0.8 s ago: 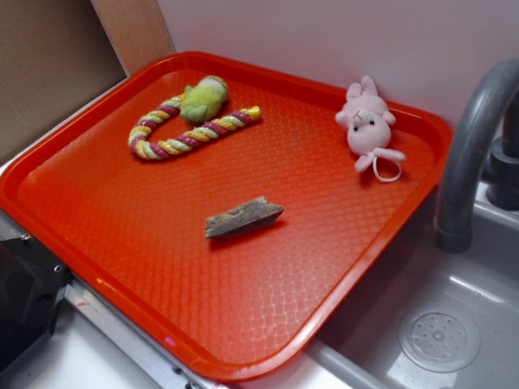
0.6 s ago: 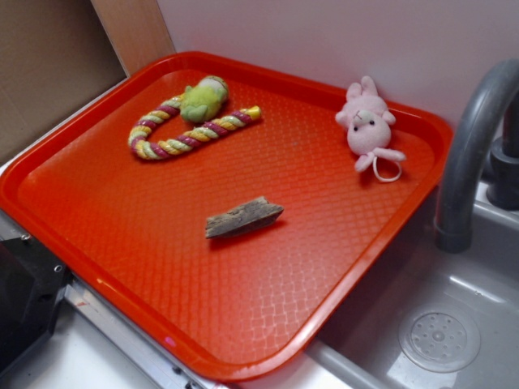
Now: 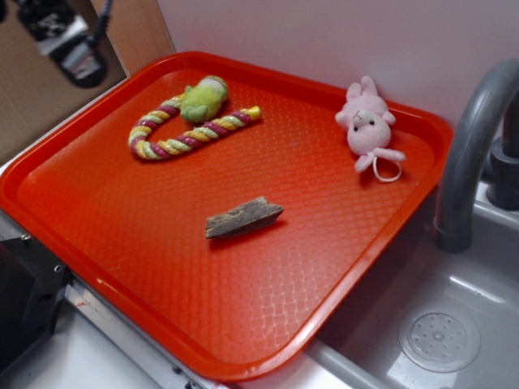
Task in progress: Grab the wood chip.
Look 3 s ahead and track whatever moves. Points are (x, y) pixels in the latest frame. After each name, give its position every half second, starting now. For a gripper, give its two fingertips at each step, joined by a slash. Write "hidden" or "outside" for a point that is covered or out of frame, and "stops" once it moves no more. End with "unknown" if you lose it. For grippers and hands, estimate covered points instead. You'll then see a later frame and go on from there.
brown wood chip: (243, 218) (243, 218) (243, 218) (243, 218) (243, 218) (243, 218) (224, 185)
robot's right gripper: (84, 24)/(105, 60) (205, 82)/(217, 133) (238, 161)/(246, 217) (244, 197)/(251, 250) (254, 209)/(259, 255) (255, 216)/(259, 249) (233, 184)/(237, 216)

